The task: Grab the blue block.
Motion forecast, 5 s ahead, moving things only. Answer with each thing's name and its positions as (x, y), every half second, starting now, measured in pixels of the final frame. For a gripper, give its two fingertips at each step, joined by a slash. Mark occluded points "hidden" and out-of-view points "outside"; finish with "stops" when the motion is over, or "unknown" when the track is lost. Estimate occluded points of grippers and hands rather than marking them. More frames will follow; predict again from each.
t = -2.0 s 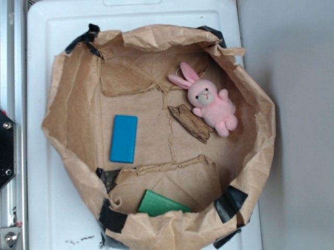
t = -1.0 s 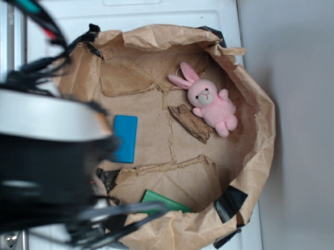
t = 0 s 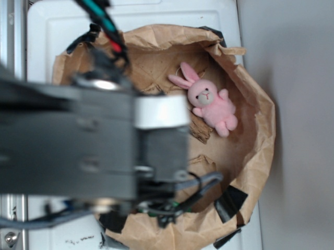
robot's right gripper: (105, 118)/(146, 172) (138, 98)/(180, 134) (147, 83)/(184, 116) (140, 85)/(176, 117) (146, 92)/(177, 125) (144, 96)/(172, 131) (144, 96)/(172, 131) (130, 103)/(160, 138) (104, 114)/(141, 143) (106, 121)/(145, 142) (106, 121)/(145, 141)

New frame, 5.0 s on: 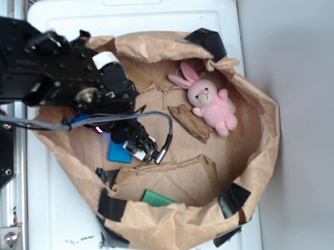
blue rectangular block: (122, 139) (101, 130) (98, 130) (113, 129) (117, 129) (117, 129) (117, 129) (117, 129) (117, 129) (118, 130) (119, 124)
robot's right gripper: (106, 121)/(145, 141) (84, 120)/(114, 138) (53, 125)/(65, 135) (76, 120)/(85, 129) (123, 115)/(132, 125) (132, 112)/(145, 128) (122, 103)/(148, 138) (117, 92)/(141, 129) (113, 91)/(137, 126) (110, 100)/(137, 133) (113, 107)/(136, 132)

